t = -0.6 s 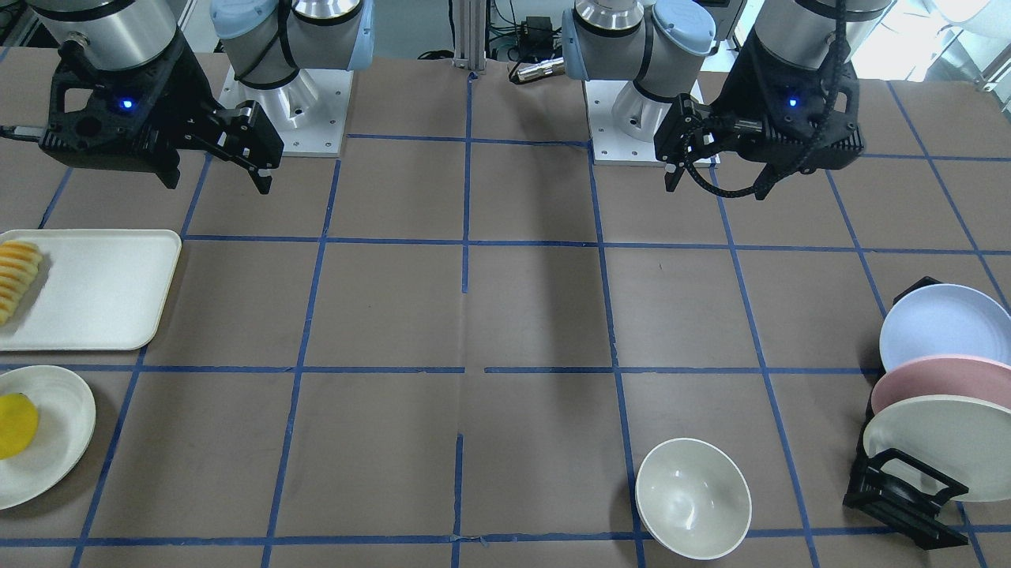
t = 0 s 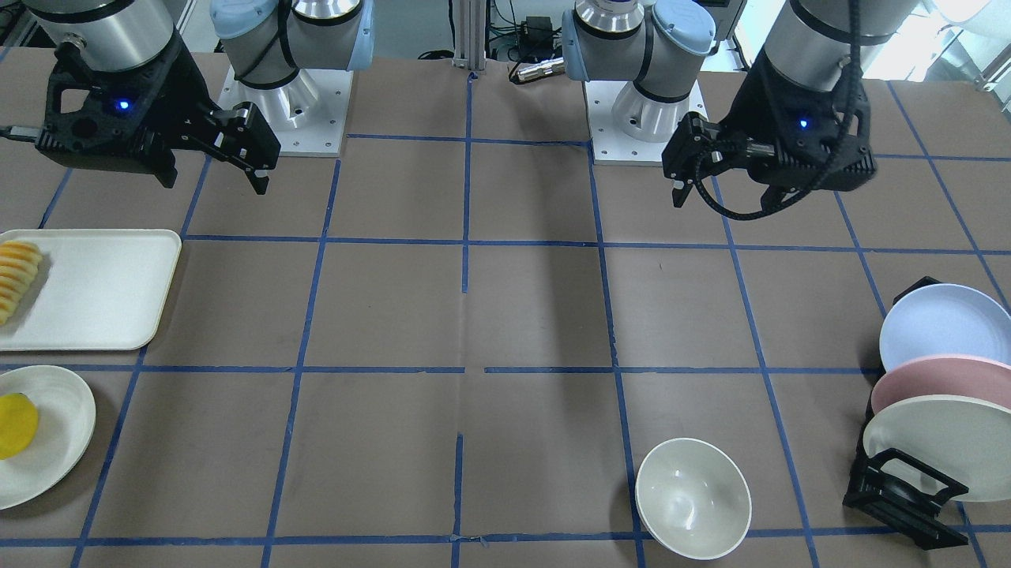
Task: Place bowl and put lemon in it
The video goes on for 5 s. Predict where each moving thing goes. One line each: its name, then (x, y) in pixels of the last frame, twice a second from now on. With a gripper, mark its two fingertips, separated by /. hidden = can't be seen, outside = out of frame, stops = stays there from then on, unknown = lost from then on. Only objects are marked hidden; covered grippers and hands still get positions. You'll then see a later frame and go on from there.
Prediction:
white bowl: (693, 499) (693, 499) (693, 499) (692, 500) (690, 503) (670, 494) (601, 452) (532, 410) (485, 377) (471, 362) (472, 361)
yellow lemon: (11, 424) (11, 424) (11, 424) (11, 424) (11, 424) (11, 424) (10, 421) (10, 418) (7, 400) (44, 374) (149, 360)
robot's left gripper: (760, 212)/(679, 205) (782, 352)/(705, 348) (786, 461)/(717, 459) (774, 500)/(710, 496) (754, 506)/(709, 504) (730, 508)/(730, 508) (692, 483)/(692, 483) (585, 417)/(585, 417) (525, 381)/(525, 381) (518, 365)/(518, 365) (558, 366)/(518, 365)
robot's right gripper: (265, 186)/(182, 180) (249, 195)/(166, 186) (154, 272)/(80, 254) (83, 343)/(12, 327) (34, 383)/outside (17, 413)/outside (28, 415)/outside (37, 418)/outside (22, 405)/outside (44, 370)/outside (149, 347)/(100, 340)

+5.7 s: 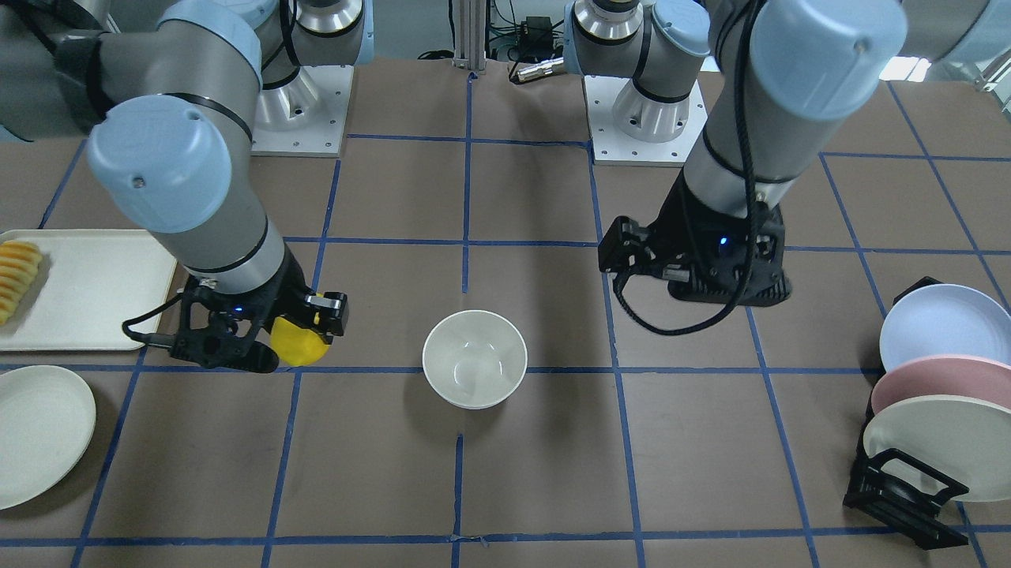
yellow lemon: (299, 341) (355, 348) (411, 355) (467, 362) stops
robot's left gripper: (700, 293)/(621, 287) (765, 241)/(685, 233) (759, 207)/(680, 200) stops
robot's right gripper: (327, 333)/(280, 325) (424, 350)/(380, 345) (482, 348)/(441, 348) (487, 361)/(448, 362) (486, 364)/(449, 365) (491, 359)/(450, 360) (497, 347)/(437, 349) (414, 311)/(346, 306) (292, 252)/(220, 236) (279, 193)/(205, 178) (280, 192)/(206, 177)

